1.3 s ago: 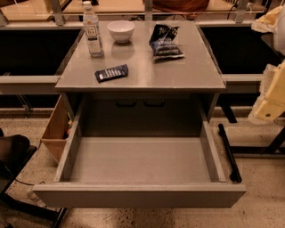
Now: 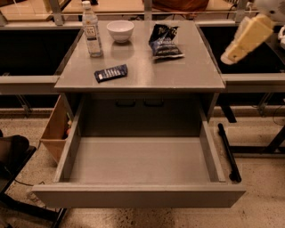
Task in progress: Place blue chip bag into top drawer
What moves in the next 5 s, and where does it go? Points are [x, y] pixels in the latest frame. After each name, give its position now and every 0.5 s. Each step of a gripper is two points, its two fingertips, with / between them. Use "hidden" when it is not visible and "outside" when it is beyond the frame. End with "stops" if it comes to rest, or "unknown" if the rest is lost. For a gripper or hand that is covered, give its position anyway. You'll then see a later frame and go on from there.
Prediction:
blue chip bag: [166, 42] [166, 42] [166, 42] [166, 42] [166, 42] [166, 42] [165, 43] [163, 42] [162, 37] [160, 32] [163, 24]
robot gripper with yellow fingers: [225, 60]/[243, 4] [212, 50]/[230, 4] [200, 41]/[216, 4] [186, 36]/[202, 8] [171, 41]/[186, 17] [161, 47]/[175, 25] [154, 51]/[167, 31] [151, 52]/[159, 38] [155, 46]/[159, 38] [159, 39]/[163, 33] [165, 29]/[168, 24]

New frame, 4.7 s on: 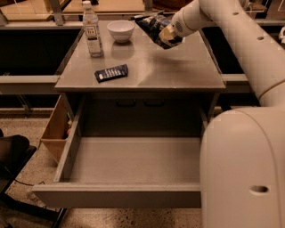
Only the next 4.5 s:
blue chip bag: [159, 30] [168, 29] [180, 42] [199, 80] [212, 112] [204, 118] [181, 136] [161, 141] [160, 141] [161, 160]
robot gripper with yellow fingers: [161, 37]/[164, 31] [170, 34]/[173, 28] [184, 49]/[187, 43] [203, 86]/[207, 79] [218, 119]/[221, 112] [211, 125]/[214, 118] [187, 143]/[190, 136] [167, 148]/[169, 141] [166, 148]/[169, 141] [164, 156]/[170, 133]

